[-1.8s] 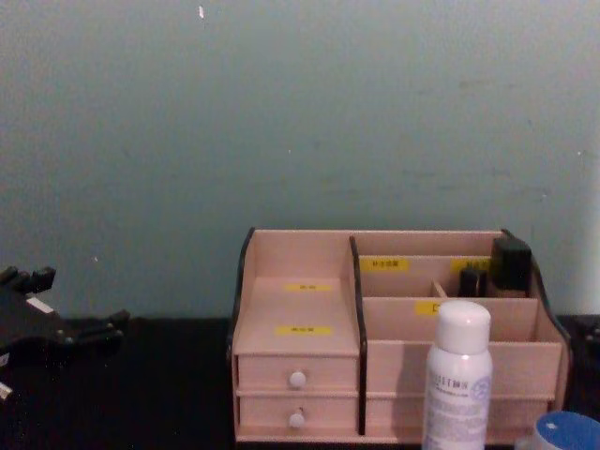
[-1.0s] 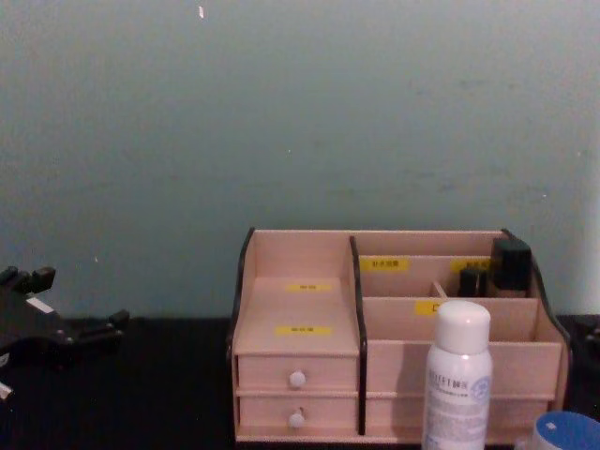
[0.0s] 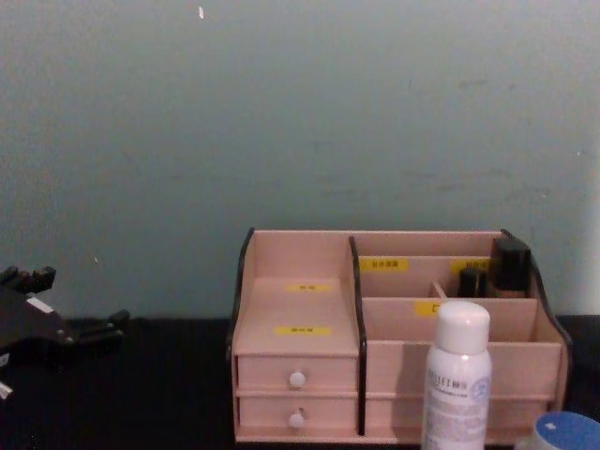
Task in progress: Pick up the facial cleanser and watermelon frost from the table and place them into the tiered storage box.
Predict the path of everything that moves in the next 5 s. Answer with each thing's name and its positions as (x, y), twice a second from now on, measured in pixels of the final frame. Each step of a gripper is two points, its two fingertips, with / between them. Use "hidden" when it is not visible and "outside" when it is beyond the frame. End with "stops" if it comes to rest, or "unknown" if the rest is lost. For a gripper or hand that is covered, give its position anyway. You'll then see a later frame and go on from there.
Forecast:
white spray bottle: (457, 392) (457, 392) (457, 392) (457, 392) (457, 392) (457, 392) (457, 392) (456, 389) (451, 374) (445, 342) (433, 242)
robot's right gripper: outside (544, 376)/outside (483, 402)/(534, 347) (455, 414)/(504, 365) (436, 414)/(484, 368) (431, 417)/(479, 371) (432, 416)/(478, 371) (440, 406)/(468, 378) (440, 405)/(468, 377) (427, 337)/(454, 314) (412, 226)/(444, 212)

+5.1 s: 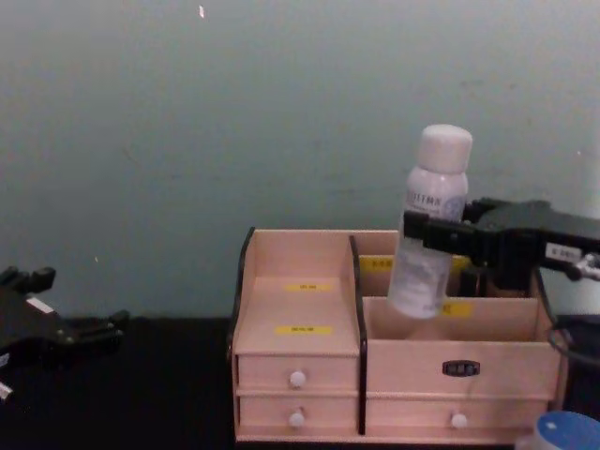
white spray bottle: (430, 222) (432, 210) (427, 207) (416, 224) (411, 247) (409, 259) (409, 265) stops
robot's right gripper: (414, 220)/(446, 206) (426, 197)/(459, 187) (408, 205)/(441, 195) (399, 225)/(430, 214) (395, 252)/(426, 241) (394, 262)/(425, 251) (390, 263)/(429, 248) (385, 265)/(437, 246) (404, 229)/(458, 208) (468, 258)/(520, 230) (542, 341)/(592, 306)

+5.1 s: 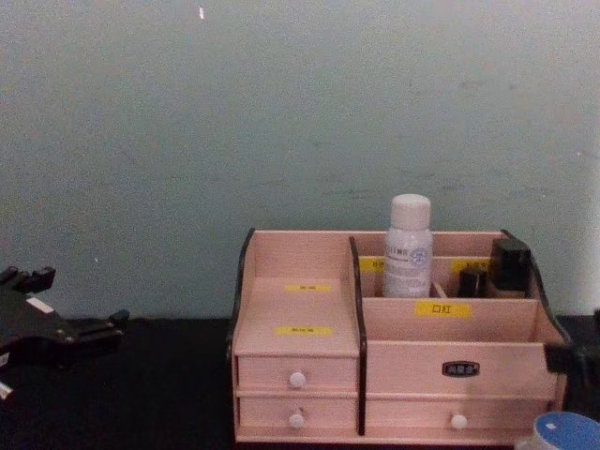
frosted jar with blue lid: (562, 442) (562, 442) (562, 442) (562, 442) (562, 442) (562, 442) (562, 442) (562, 443) (551, 439) (507, 418) (447, 375)
robot's right gripper: (553, 357)/outside (571, 420)/outside (568, 445)/outside outside outside/(598, 423) outside/(597, 424) outside/(598, 423) outside/(590, 427) outside/(589, 428) (523, 439)/(551, 406) (428, 357)/(455, 325)

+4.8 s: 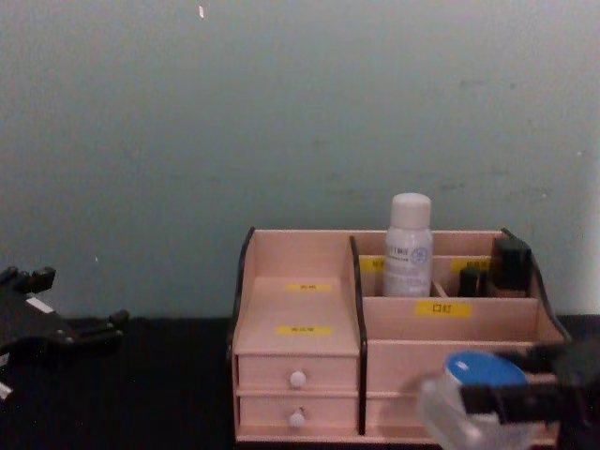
frosted jar with blue lid: (481, 406) (397, 329) (340, 294) (310, 277) (305, 279) (306, 285) (308, 291) (309, 296) stops
robot's right gripper: (467, 394)/(494, 362) (384, 314)/(413, 286) (326, 279)/(356, 254) (296, 261)/(327, 240) (290, 266)/(321, 248) (292, 277)/(323, 259) (292, 281)/(324, 265) (293, 281)/(325, 265) (289, 285)/(331, 263) (288, 286)/(332, 262) (298, 243)/(344, 218)

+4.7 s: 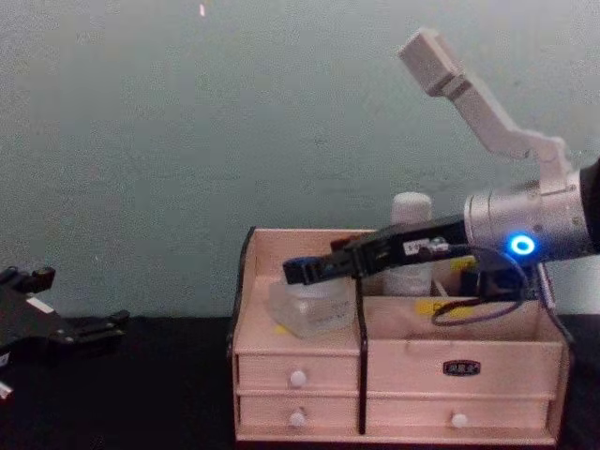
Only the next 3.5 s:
robot's right gripper: (290, 273)/(335, 249) (315, 236)/(360, 210) (451, 299)/(494, 269) outside outside outside outside outside

